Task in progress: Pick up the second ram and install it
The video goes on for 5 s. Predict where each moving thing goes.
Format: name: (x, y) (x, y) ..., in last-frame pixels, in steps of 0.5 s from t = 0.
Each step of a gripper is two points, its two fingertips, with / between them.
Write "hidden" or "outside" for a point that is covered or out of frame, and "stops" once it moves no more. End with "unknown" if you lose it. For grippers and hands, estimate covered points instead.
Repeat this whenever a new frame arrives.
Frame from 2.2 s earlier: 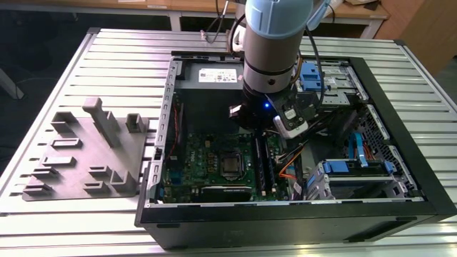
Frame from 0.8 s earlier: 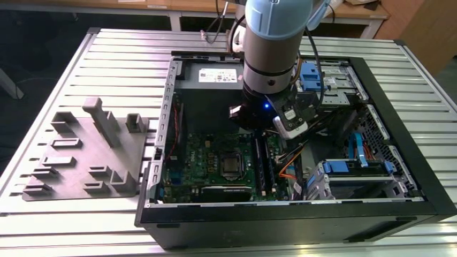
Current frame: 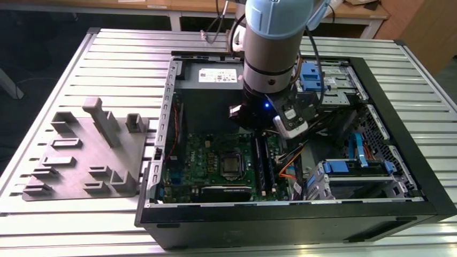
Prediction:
gripper: (259, 138)/(259, 138) (260, 135)/(260, 135) (260, 134)/(260, 134) (260, 134)/(260, 134) (260, 136)/(260, 136) (260, 138)/(260, 138) (261, 141)/(261, 141) (261, 144)/(261, 144) (262, 149)/(262, 149) (263, 153)/(263, 153) (263, 157)/(263, 157)

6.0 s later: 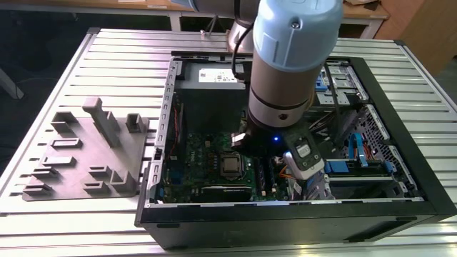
gripper: (264, 165)/(264, 165) (265, 168)/(265, 168) (265, 170)/(265, 170) (265, 171)/(265, 171) (265, 173)/(265, 173) (266, 173)/(266, 173) (266, 174)/(266, 174) stops

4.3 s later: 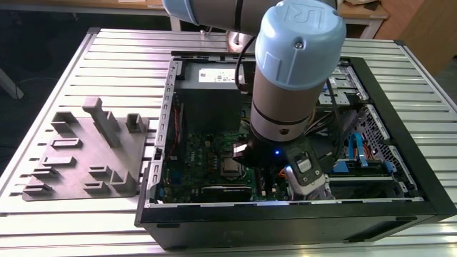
gripper: (266, 176)/(266, 176) (266, 177)/(266, 177) (266, 177)/(266, 177) (266, 177)/(266, 177) (266, 177)/(266, 177) (266, 177)/(266, 177) (267, 175)/(267, 175) (268, 172)/(268, 172) (268, 171)/(268, 171) (268, 170)/(268, 170) (267, 166)/(267, 166)

